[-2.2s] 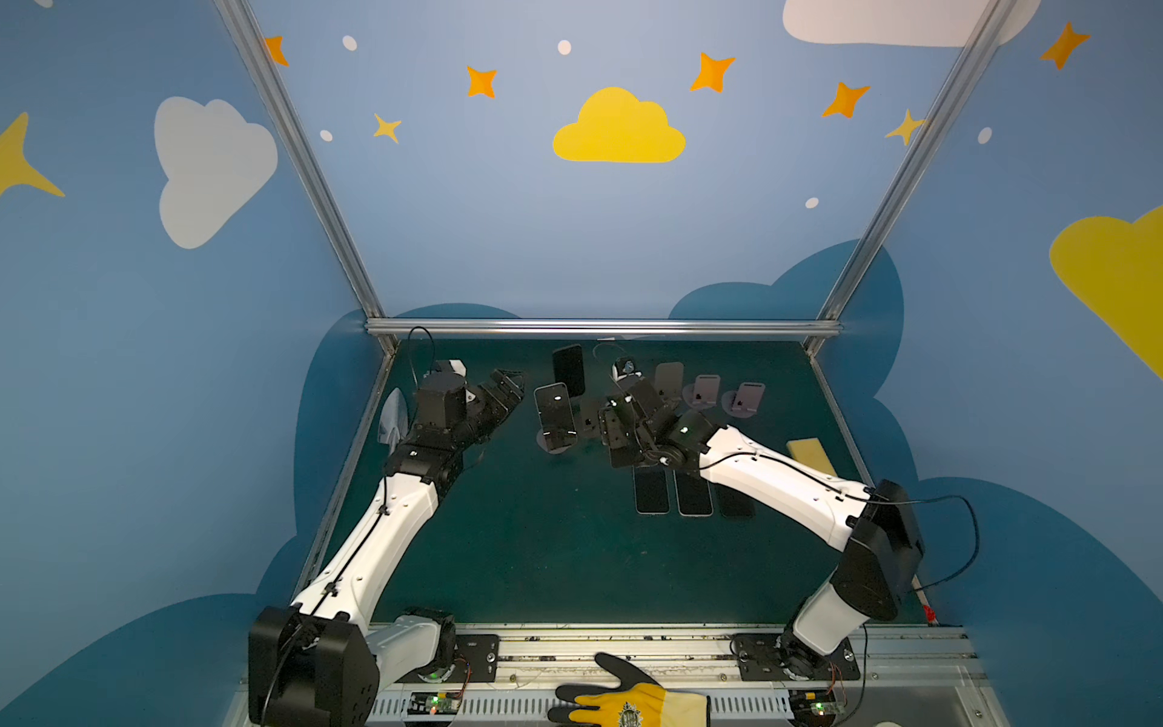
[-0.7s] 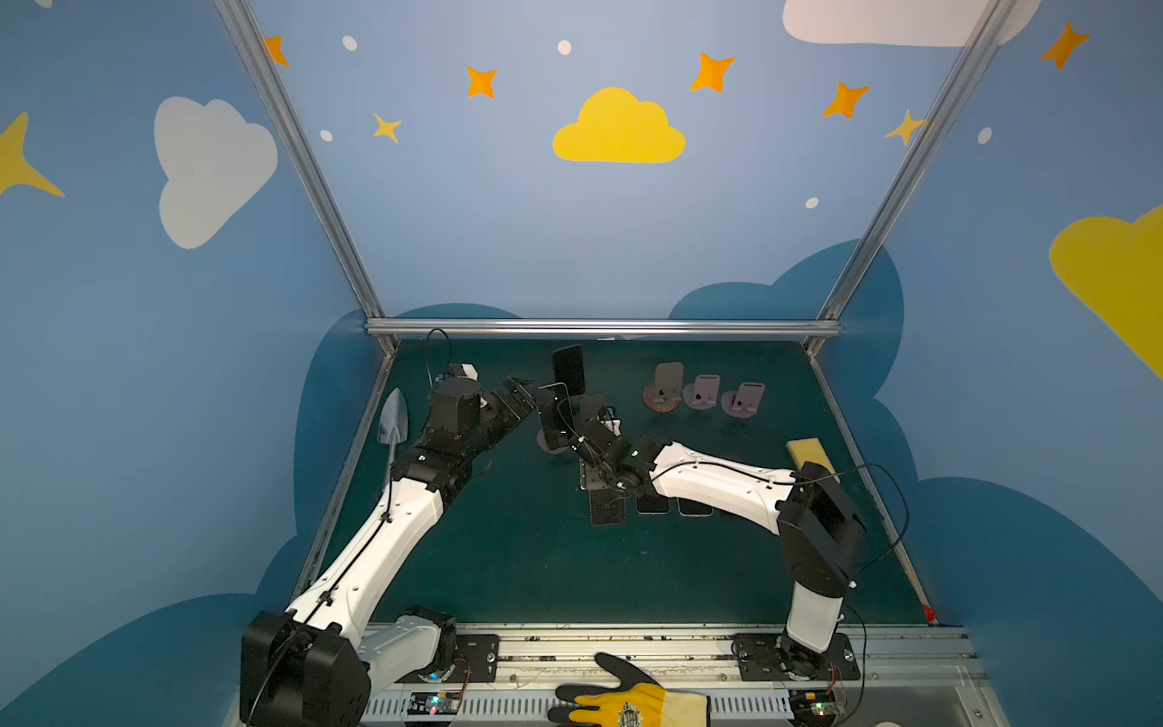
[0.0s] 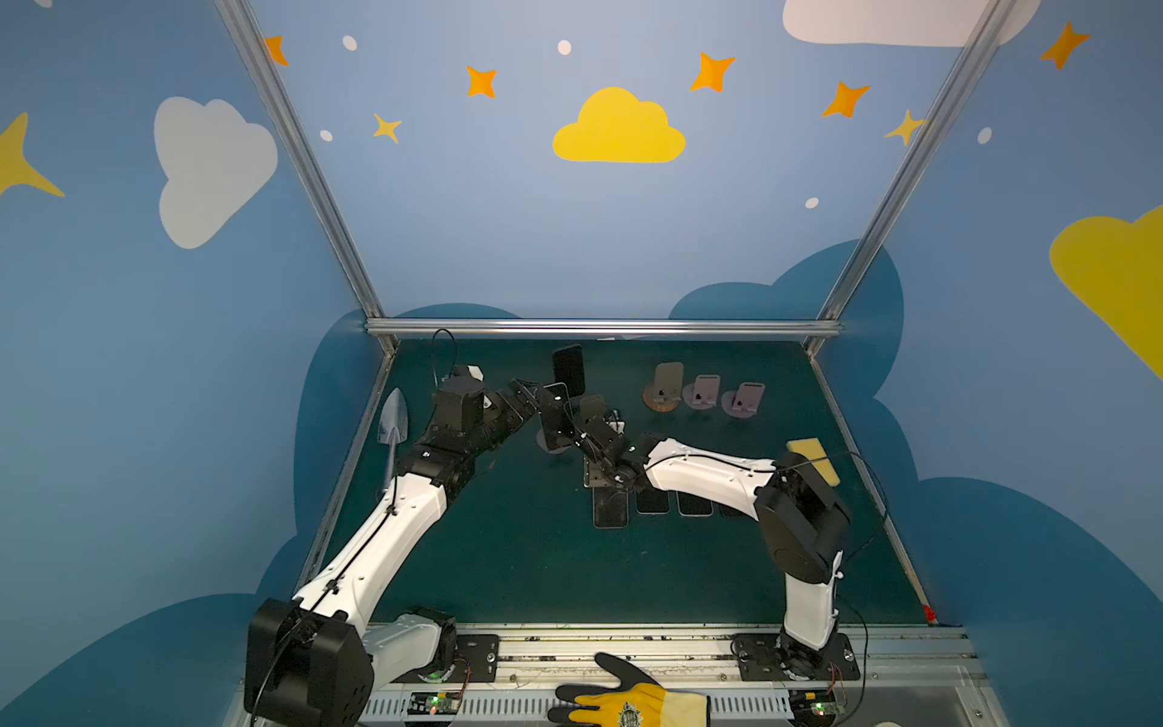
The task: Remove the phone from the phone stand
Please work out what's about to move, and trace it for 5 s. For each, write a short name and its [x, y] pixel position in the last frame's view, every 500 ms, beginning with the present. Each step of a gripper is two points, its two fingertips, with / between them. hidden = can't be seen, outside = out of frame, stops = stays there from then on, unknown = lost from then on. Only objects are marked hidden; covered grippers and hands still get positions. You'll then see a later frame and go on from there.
dark grey phone stand: [591, 416] [591, 416] [591, 416] [591, 416] [591, 416] hidden [591, 416] [591, 416] [591, 415] [598, 409] [616, 395]
right gripper: [589, 485]/[625, 485] [589, 485]/[627, 485] [585, 485]/[625, 484] [583, 485]/[625, 483] [580, 482]/[625, 480] [581, 467]/[623, 467] [584, 421]/[616, 418] [580, 423]/[609, 418] [583, 420]/[604, 415] [591, 411]/[606, 407] [609, 395]/[624, 394]

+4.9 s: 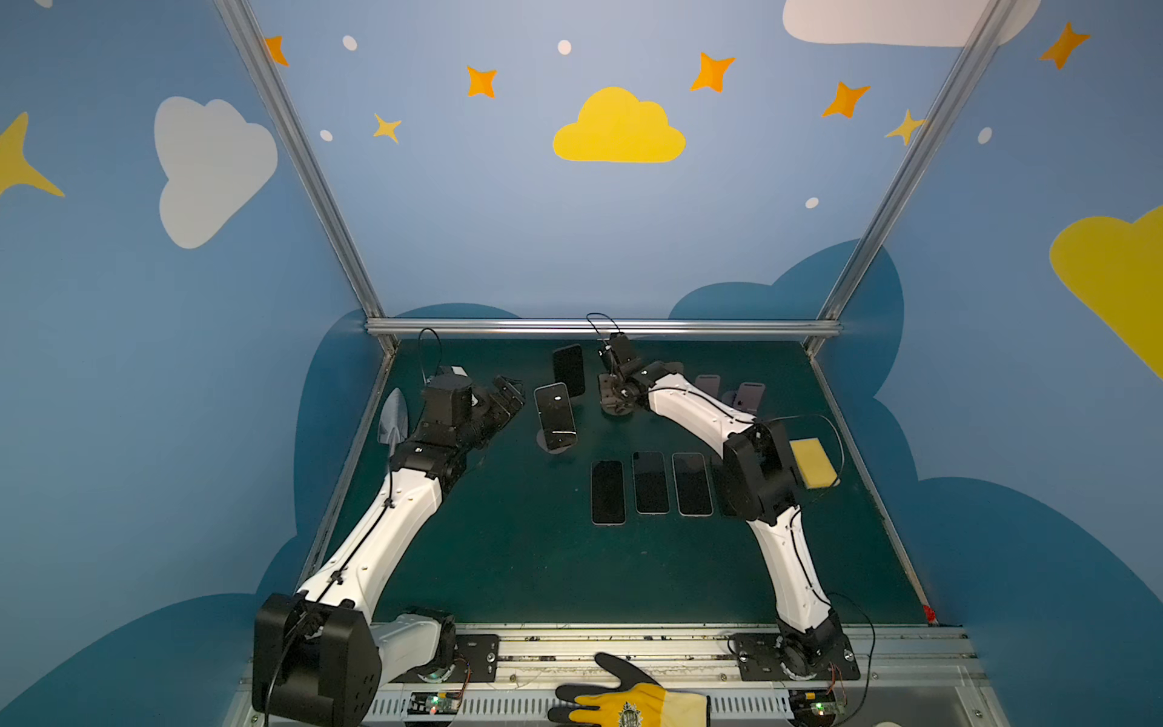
left gripper: [514, 376]/[523, 396] [516, 378]/[525, 398] [516, 380]/[525, 400] [516, 380]/[525, 400] [538, 391]/[558, 400] [561, 403]/[592, 400] [561, 417]/[591, 417] [557, 413]/[588, 410] [551, 409]/[585, 404] stops
right gripper: [607, 396]/[622, 394] [613, 393]/[630, 391] [609, 396]/[635, 394] [609, 386]/[639, 386] [636, 414]/[657, 400] [665, 445]/[676, 416] [670, 464]/[666, 435] [668, 465]/[661, 437] [665, 467]/[658, 440] stops

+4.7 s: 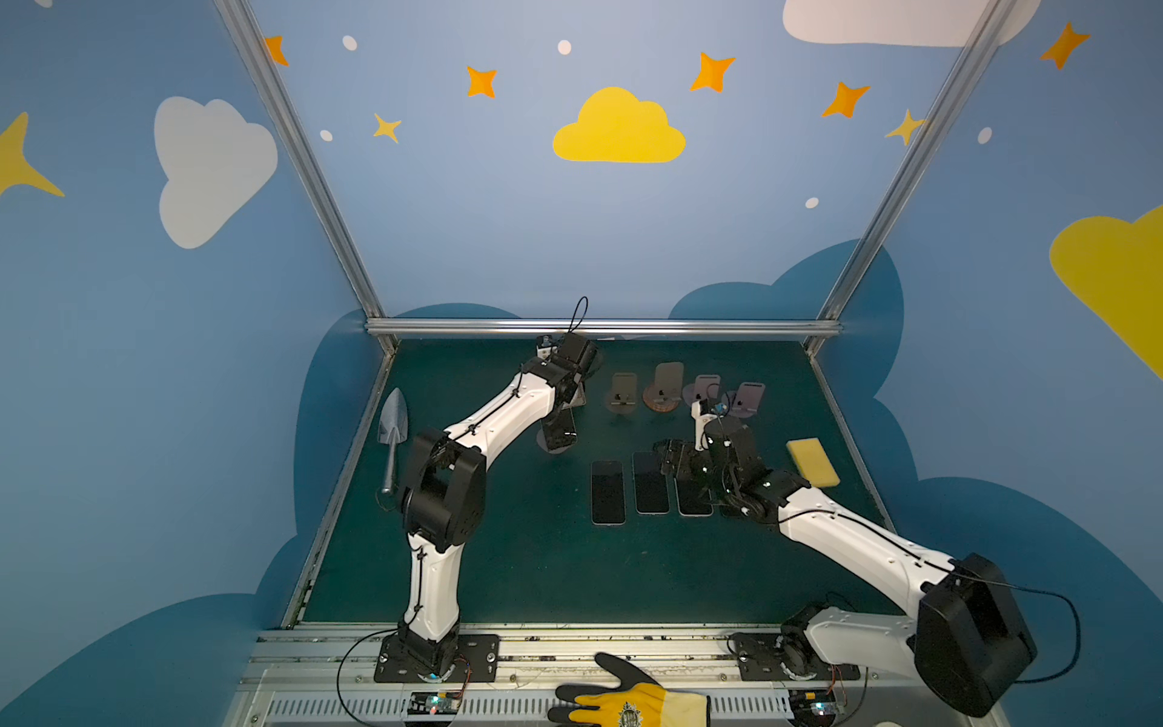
black phone with silver edge: [556, 414] [556, 414] [556, 414] [556, 414] [557, 415] [558, 416] [556, 429] [554, 457] [555, 499] stops
left gripper: [547, 407]/[581, 403] [546, 407]/[580, 403] [545, 407]/[579, 403] [544, 407]/[578, 403] [543, 408]/[576, 404] [543, 409]/[576, 405] [542, 421]/[575, 419] [539, 449]/[574, 449] [539, 486]/[574, 486] [544, 489]/[580, 489] [548, 486]/[584, 486]
right gripper: [661, 471]/[654, 443] [661, 471]/[654, 443] [661, 471]/[654, 443] [661, 471]/[654, 443] [662, 470]/[655, 443] [664, 468]/[657, 441] [665, 467]/[658, 440] [661, 469]/[655, 442] [645, 477]/[637, 450] [636, 477]/[621, 454] [638, 474]/[627, 451]

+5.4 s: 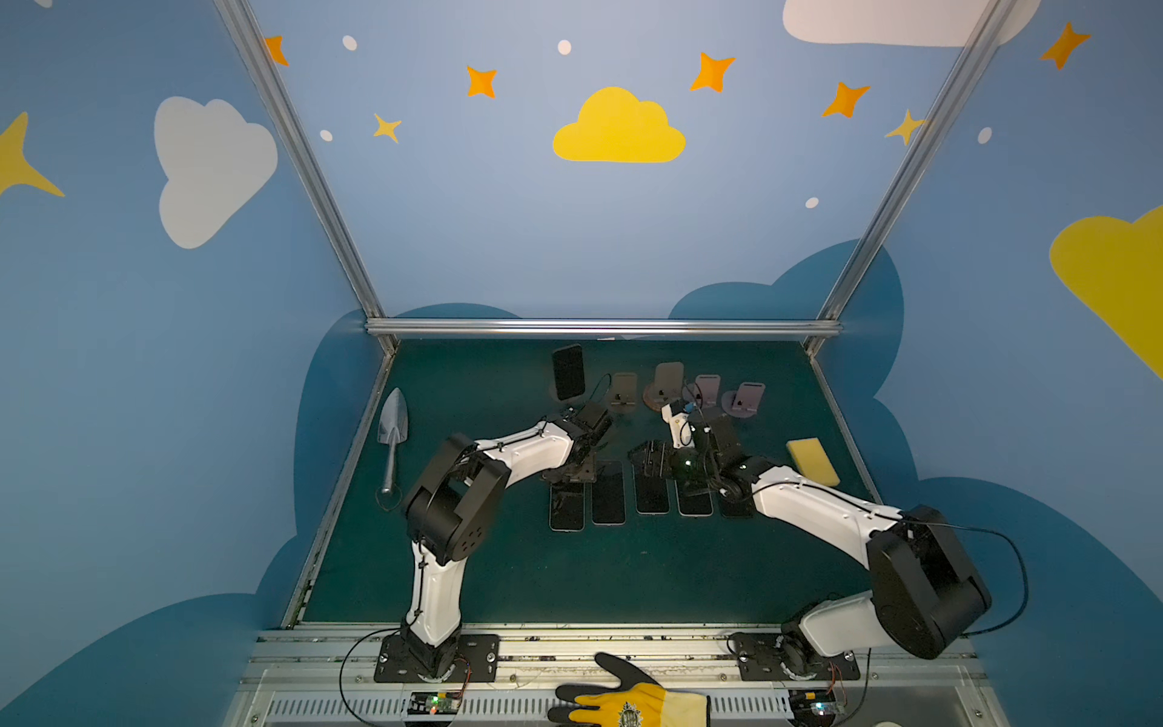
purple phone stand: hidden hidden hidden hidden hidden hidden hidden [554, 434] [554, 434] [546, 437] [511, 426]
left gripper: [551, 483]/[587, 483] [552, 482]/[589, 482] [552, 482]/[589, 482] [551, 482]/[589, 482] [548, 482]/[593, 482] [549, 471]/[595, 470] [555, 440]/[595, 437] [558, 435]/[589, 434] [556, 432]/[575, 432] [546, 434]/[559, 434] [511, 421]/[523, 421]

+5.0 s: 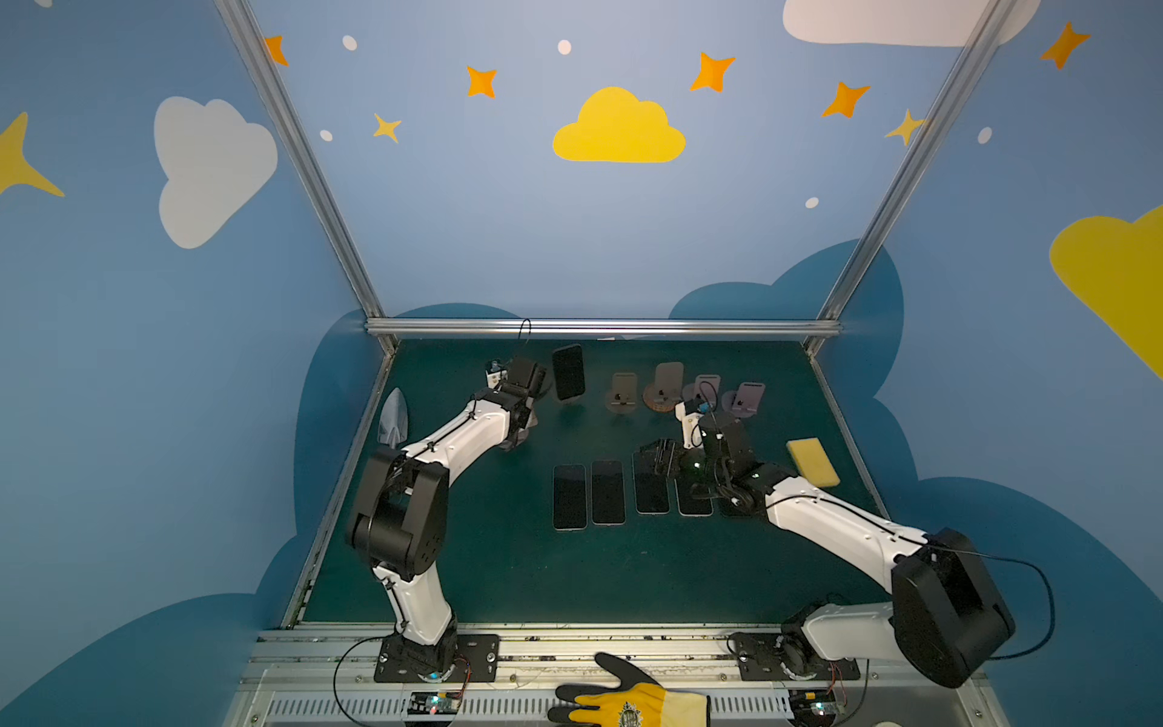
purple phone stand: [512, 427] [487, 414] stops
left gripper: [512, 422]/[525, 422] [485, 405]/[500, 405] [480, 400]/[509, 398] [474, 398]/[501, 387] [467, 409]/[490, 394] [464, 412]/[486, 393] stops
right gripper: [651, 473]/[640, 449] [651, 473]/[640, 449] [651, 473]/[640, 449] [638, 468]/[626, 443] [614, 445]/[608, 419] [585, 415]/[580, 388] [559, 392]/[582, 383] [554, 375]/[585, 373] stops

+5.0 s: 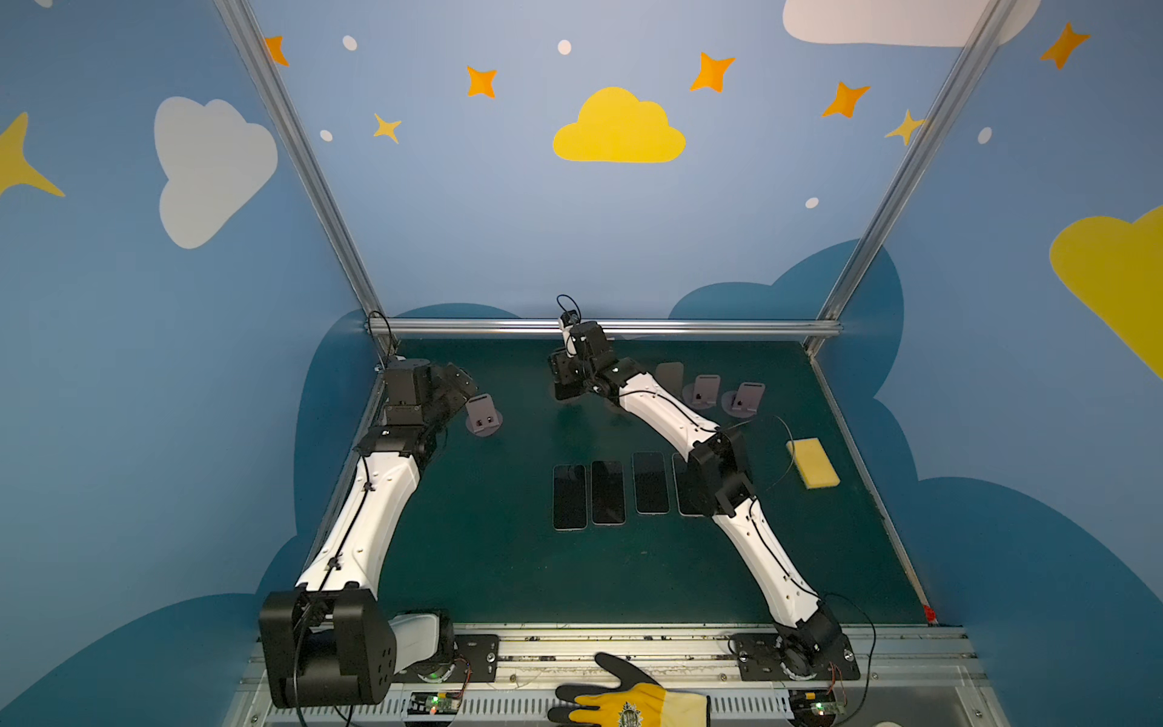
black phone: [569, 373] [569, 368] [558, 377] [535, 406] [525, 456] [522, 475] [523, 505] stops
right gripper: [554, 380]/[583, 374] [554, 375]/[583, 370] [544, 385]/[573, 378] [522, 415]/[550, 407] [510, 465]/[541, 460] [505, 481]/[538, 478] [505, 503]/[540, 502] stops

